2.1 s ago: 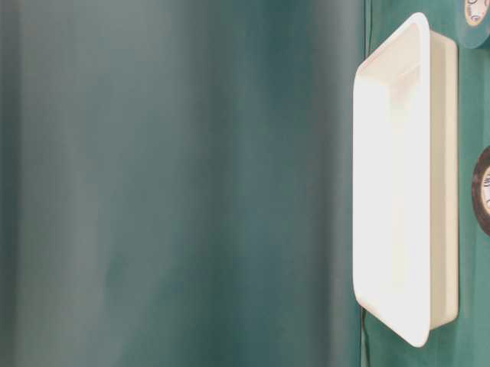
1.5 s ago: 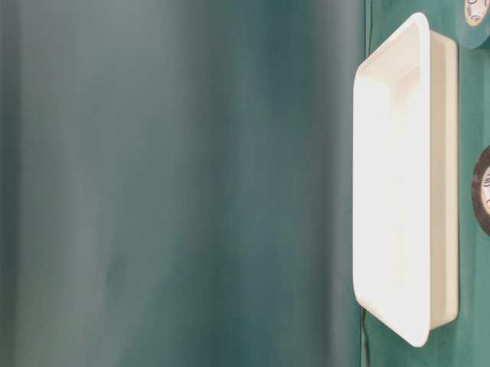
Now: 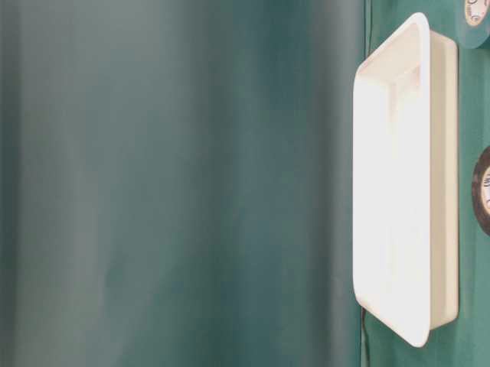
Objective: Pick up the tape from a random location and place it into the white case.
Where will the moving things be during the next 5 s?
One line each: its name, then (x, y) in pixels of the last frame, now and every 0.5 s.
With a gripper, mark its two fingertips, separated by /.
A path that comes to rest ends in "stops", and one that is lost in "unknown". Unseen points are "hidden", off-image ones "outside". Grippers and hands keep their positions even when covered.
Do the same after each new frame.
black robot gripper: outside outside outside (48, 289)/(85, 263) (43, 171)/(77, 166) (148, 156)/(135, 148) (226, 168)/(217, 157) (250, 182)/(245, 172) (250, 182)/(244, 172) outside outside

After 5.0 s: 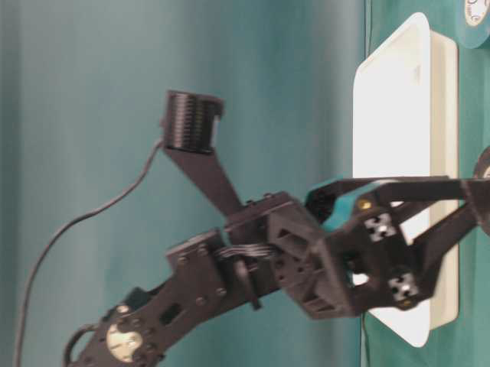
black tape roll: (488, 191) (488, 191) (488, 191) (488, 193) (488, 197) (441, 193) (321, 196) (186, 215) (141, 221) (138, 221) (143, 222)
black robot gripper: outside outside outside outside outside outside (343, 197)/(333, 193) (194, 219)/(191, 210) (145, 226)/(146, 216) (143, 227)/(143, 217) (150, 225)/(149, 217)

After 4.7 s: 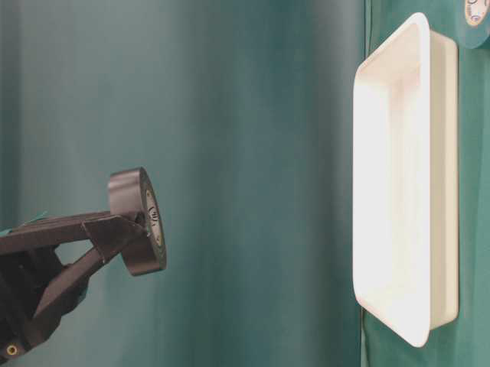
black tape roll: (137, 222) (147, 223) (157, 224) (160, 227) (162, 231) (182, 227) (314, 227) (354, 215) (385, 214) (408, 209) (410, 210)
black robot gripper: (142, 227)/(142, 217) (154, 224)/(152, 218) (165, 222)/(162, 218) (168, 224)/(164, 222) (171, 226)/(166, 226) (190, 222)/(186, 222) (330, 221)/(322, 221) (373, 207)/(365, 208) (406, 207)/(397, 207) (414, 204)/(403, 203) (416, 201)/(398, 201)

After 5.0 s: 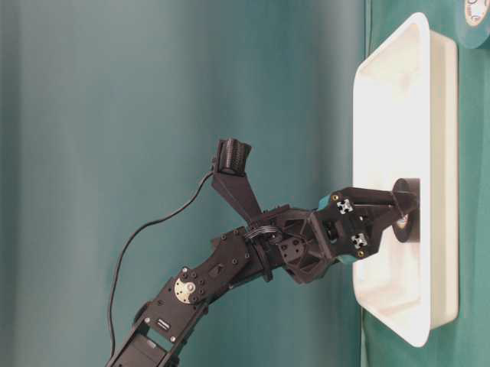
black robot gripper: (417, 201)/(399, 201) (371, 207)/(361, 206) (313, 213)/(304, 211) (254, 220)/(246, 217) (195, 226)/(189, 222) (189, 236)/(189, 222) (166, 266)/(171, 248) outside outside outside outside

